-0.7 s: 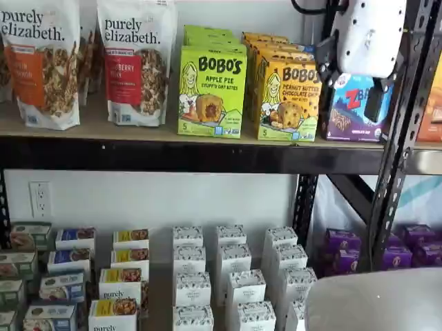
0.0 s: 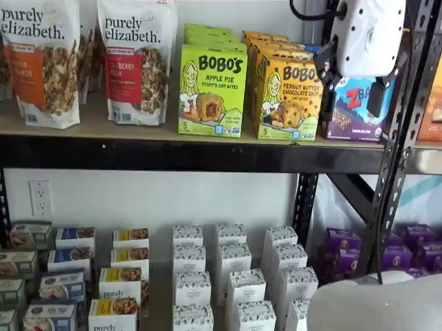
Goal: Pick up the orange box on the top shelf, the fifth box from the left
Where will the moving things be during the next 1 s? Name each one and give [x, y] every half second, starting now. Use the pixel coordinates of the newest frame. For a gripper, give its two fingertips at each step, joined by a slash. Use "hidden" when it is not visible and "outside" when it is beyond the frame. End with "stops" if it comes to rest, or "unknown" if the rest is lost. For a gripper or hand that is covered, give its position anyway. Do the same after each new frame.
white gripper with black fingers: [327, 120]/[373, 116] [319, 111]/[364, 111] [307, 99]/[352, 99]

